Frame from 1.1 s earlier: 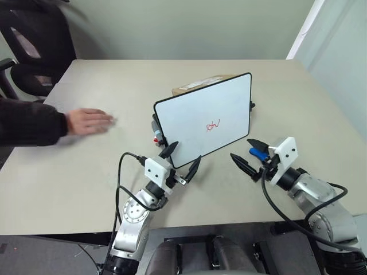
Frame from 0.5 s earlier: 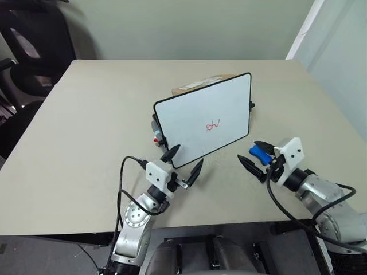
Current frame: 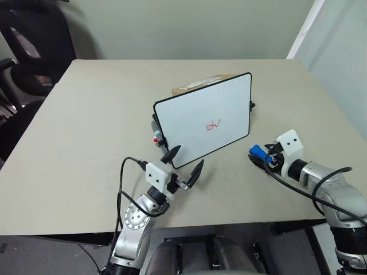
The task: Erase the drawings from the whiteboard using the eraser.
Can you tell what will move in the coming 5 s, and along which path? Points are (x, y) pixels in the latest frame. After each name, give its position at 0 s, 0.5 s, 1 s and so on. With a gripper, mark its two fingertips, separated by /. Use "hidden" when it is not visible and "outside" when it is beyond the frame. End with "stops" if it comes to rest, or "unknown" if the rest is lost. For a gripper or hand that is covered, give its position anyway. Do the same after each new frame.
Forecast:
blue bone-shaped eraser: (260, 154) (260, 155) (244, 143) (217, 126) (211, 134) (211, 139) (215, 137) (218, 130) (218, 122) (216, 131) (215, 131)
left gripper: (181, 145)/(204, 159) (181, 145)/(204, 158) (181, 145)/(205, 158) (181, 145)/(204, 158) (178, 145)/(202, 159) (178, 145)/(202, 159) (177, 145)/(201, 159) (177, 144)/(202, 158) (176, 144)/(200, 158) (173, 144)/(197, 157) (172, 142)/(196, 156)
right gripper: (248, 154)/(264, 145) (251, 157)/(263, 149) (238, 144)/(247, 139) (211, 128)/(221, 124) (205, 137)/(214, 132) (207, 141)/(215, 136) (210, 139)/(218, 134) (213, 132)/(221, 127) (214, 124)/(222, 119) (211, 133)/(219, 128) (211, 134)/(219, 129)

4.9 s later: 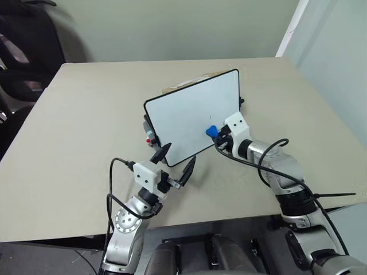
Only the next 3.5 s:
blue bone-shaped eraser: (215, 135) (216, 118) (221, 135) (205, 126) (214, 129) (223, 135) (219, 134) (259, 133)
right gripper: (210, 137)/(218, 132) (212, 121)/(220, 116) (216, 137)/(224, 131) (200, 129)/(209, 124) (209, 132)/(218, 127) (219, 138)/(227, 132) (215, 137)/(223, 131) (255, 137)/(263, 130)

